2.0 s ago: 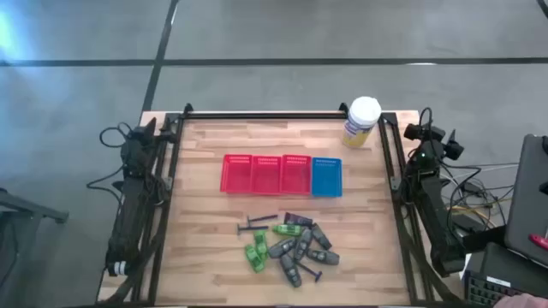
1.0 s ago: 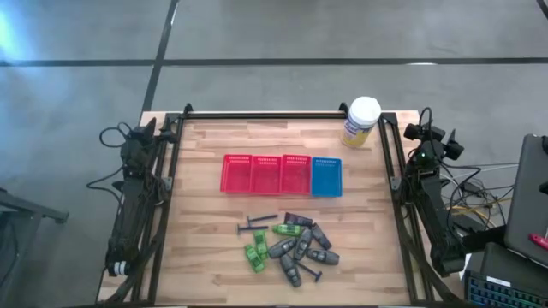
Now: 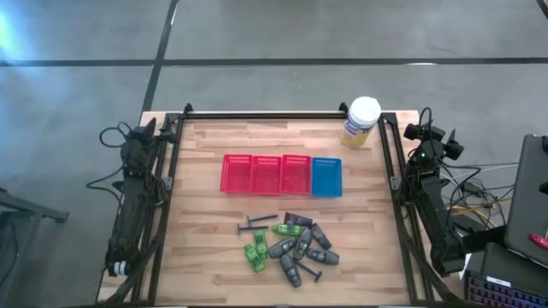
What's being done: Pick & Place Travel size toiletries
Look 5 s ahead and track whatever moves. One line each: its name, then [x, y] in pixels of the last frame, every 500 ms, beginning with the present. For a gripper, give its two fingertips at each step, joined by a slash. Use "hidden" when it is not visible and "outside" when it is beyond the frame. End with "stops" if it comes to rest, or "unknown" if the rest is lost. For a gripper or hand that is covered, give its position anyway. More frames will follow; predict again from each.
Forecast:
robot's left gripper: [156, 119]/[169, 118] [156, 119]/[169, 118] [156, 119]/[169, 118] [162, 119]/[167, 115] [171, 121]/[173, 116] [179, 124]/[180, 120] [178, 123]/[181, 121] [181, 126]/[183, 122] [184, 128]/[187, 125] stops
robot's right gripper: [433, 121]/[454, 129] [413, 111]/[424, 121] [374, 131]/[373, 125] [392, 123]/[386, 115] [352, 147]/[343, 138] [339, 191]/[336, 186] [323, 173]/[328, 176] [322, 211]/[330, 209] [332, 245]/[345, 240] [326, 249]/[342, 239] [320, 248]/[335, 236]

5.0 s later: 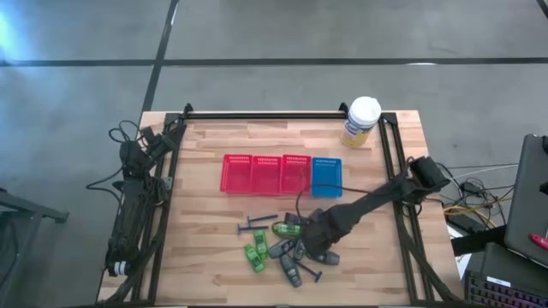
gray toiletry bottle: hidden hidden [319, 234] hidden hidden hidden [326, 177] [326, 177] [326, 177] hidden hidden
dark toiletry tube: [298, 220] [297, 220] [297, 220] [297, 220] [297, 220] [297, 220] [297, 220] hidden hidden [315, 189] hidden
robot's right gripper: [320, 248]/[335, 236] [325, 246]/[335, 236] [331, 241]/[335, 237] [327, 186]/[333, 186] [328, 184]/[335, 186] [319, 187]/[331, 186] [309, 223]/[312, 212] [302, 226]/[304, 213] [303, 226]/[305, 219] [317, 191]/[322, 188] [323, 183]/[332, 183]

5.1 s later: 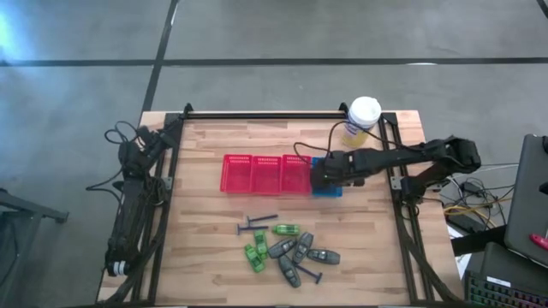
green toiletry bottle: [254, 258] [254, 258] [254, 258] [254, 258] [254, 258] [254, 258] [256, 258] [256, 250] [237, 177] [229, 163] hidden
robot's left gripper: [178, 122]/[183, 121] [180, 116]/[183, 119] [205, 138]/[207, 150] [229, 206]/[223, 221] [242, 248]/[232, 260] [259, 254]/[247, 266] [257, 252]/[246, 263] [250, 247]/[246, 255] [227, 174]/[235, 176] [227, 172]/[235, 172] [230, 170]/[240, 170]
robot's right gripper: [322, 181]/[333, 182] [318, 175]/[334, 173] [317, 183]/[334, 178] [318, 192]/[332, 184] [319, 195]/[332, 185] [320, 196]/[332, 184] [319, 195]/[332, 183] [320, 194]/[331, 181] [324, 177]/[337, 169] stops

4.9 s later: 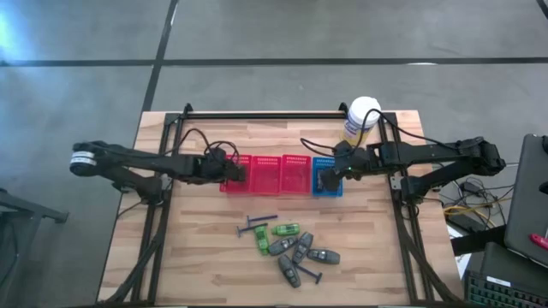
robot's left gripper: [230, 170]/[240, 170] [233, 173]/[243, 179] [237, 166]/[246, 173] [239, 174]/[239, 187] [240, 165]/[239, 179] [242, 166]/[239, 180] [243, 168]/[242, 177] [248, 157]/[249, 165] [236, 162]/[243, 166] [249, 173]/[250, 183] [264, 222]/[254, 231]

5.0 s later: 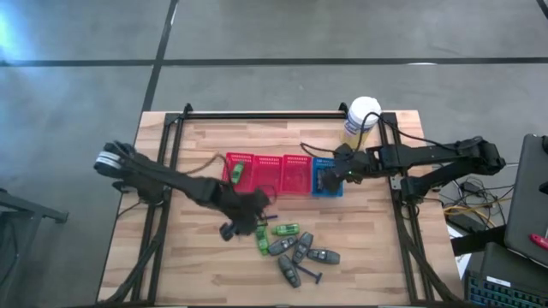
green toiletry bottle: [262, 240] [267, 241] hidden hidden [239, 173] [243, 176] stops
dark blue razor: [251, 228] hidden hidden [248, 224] [248, 224] [248, 224] [248, 224] [250, 228] [252, 234] [254, 231] [257, 217]
dark blue razor: [261, 219] hidden hidden [261, 216] [261, 216] [261, 216] [261, 216] [265, 215] [280, 212] stops
robot's left gripper: [264, 222]/[254, 231] [269, 240]/[258, 247] [262, 237]/[256, 242] [266, 190]/[269, 197] [236, 162]/[242, 163] [240, 156]/[250, 159] [254, 210]/[251, 224] [247, 220]/[245, 232] [249, 222]/[248, 234] [250, 228]/[248, 239] [252, 237]/[252, 238]
robot's right gripper: [322, 179]/[336, 170] [325, 190]/[339, 180] stops

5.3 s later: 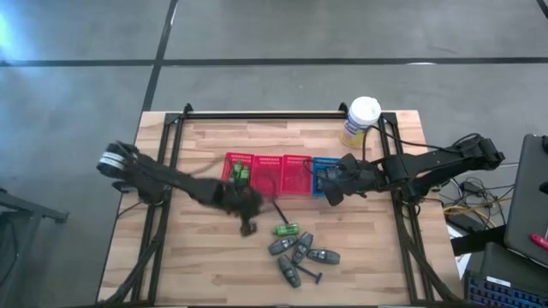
dark blue razor: [259, 208] [261, 197] [264, 186] [267, 175] [267, 175] [267, 175] [267, 175] hidden [265, 176] stops
dark blue razor: [279, 211] [279, 211] [279, 211] [279, 211] [279, 211] [280, 212] [280, 213] hidden [266, 167] [269, 172] [271, 176]
robot's left gripper: [259, 211]/[259, 212] [273, 174]/[274, 174] [266, 166]/[272, 168] [273, 207]/[269, 216] [285, 209]/[279, 216] [285, 209]/[279, 215] [277, 212]/[277, 213] [282, 198]/[282, 199] [267, 169]/[268, 169] [265, 170]/[269, 171] [266, 166]/[271, 172]
robot's right gripper: [324, 187]/[339, 177] [328, 181]/[345, 173] [328, 181]/[345, 173] [325, 189]/[341, 180] [325, 195]/[341, 186] [325, 195]/[341, 186] [326, 195]/[342, 186] [327, 194]/[343, 185] [327, 189]/[343, 180] [327, 189]/[343, 180] [324, 206]/[337, 195]

